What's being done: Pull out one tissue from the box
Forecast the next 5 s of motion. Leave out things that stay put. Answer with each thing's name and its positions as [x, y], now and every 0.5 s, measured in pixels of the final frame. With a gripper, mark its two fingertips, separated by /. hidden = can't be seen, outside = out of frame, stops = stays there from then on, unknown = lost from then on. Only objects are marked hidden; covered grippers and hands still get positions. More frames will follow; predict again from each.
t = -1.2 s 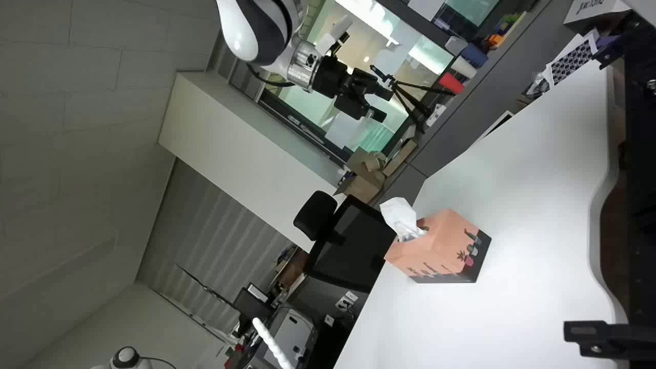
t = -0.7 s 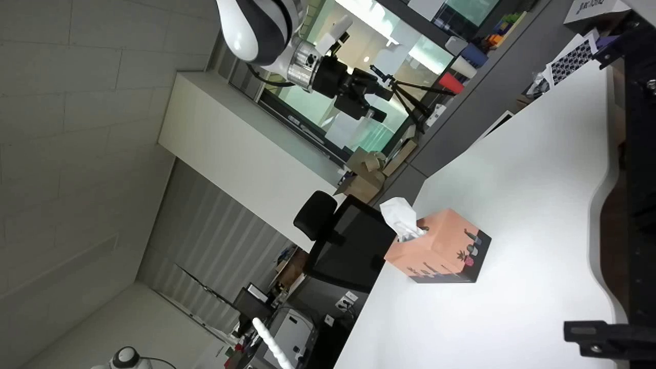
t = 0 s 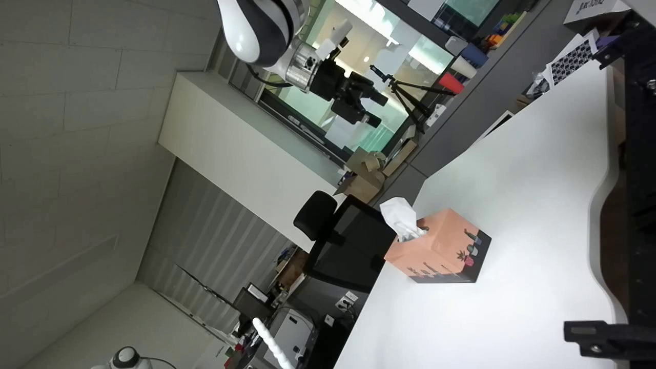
white tissue: [402, 218] [402, 218] [402, 218] [402, 218] [402, 218] [402, 218] [402, 218] [402, 218] [401, 215] [392, 197] [384, 180]
gripper: [379, 124]/[386, 101] [356, 154]/[369, 132] [343, 179]/[362, 157] [341, 183]/[361, 161] [342, 191]/[364, 170] [356, 209]/[381, 191] [378, 225]/[399, 202] [380, 217]/[392, 205] [381, 207]/[384, 204] [370, 183]/[373, 180] [359, 158]/[362, 156]

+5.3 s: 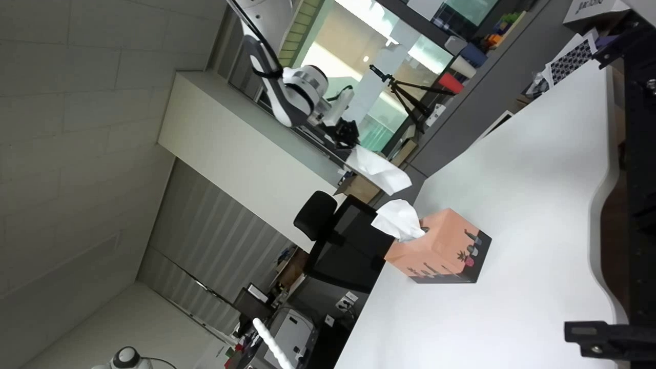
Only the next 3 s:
white tissue: [379, 170] [432, 184] [457, 195] stops
gripper: [354, 146]/[357, 144] [409, 159]/[411, 155] [445, 183]/[446, 180] [428, 190]/[434, 176] [414, 189]/[423, 170] [401, 185]/[412, 165] [394, 182]/[406, 161]

